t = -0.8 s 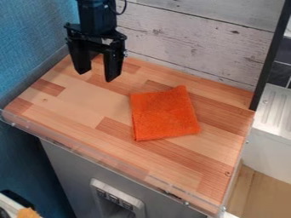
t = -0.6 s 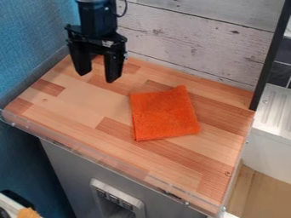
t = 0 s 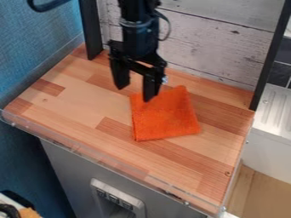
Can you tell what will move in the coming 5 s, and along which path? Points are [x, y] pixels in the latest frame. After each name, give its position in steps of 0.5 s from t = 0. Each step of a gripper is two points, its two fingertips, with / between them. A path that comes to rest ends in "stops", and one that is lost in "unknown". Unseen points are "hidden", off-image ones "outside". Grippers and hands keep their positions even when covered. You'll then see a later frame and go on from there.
orange folded cloth: [163, 114] [163, 114] [163, 114] [163, 114] [163, 114] [163, 114] [163, 114] [163, 114] [164, 125] [167, 134] [168, 136]
black robot gripper: [123, 87]/[149, 100] [147, 92]/[171, 107] [150, 89]/[171, 103] [153, 87]/[171, 100] [157, 91]/[170, 101] [161, 105]/[166, 107] [164, 115]/[168, 116] [165, 121]/[169, 122] [166, 136]/[171, 137] [170, 133]/[181, 136] [168, 108]/[200, 119]

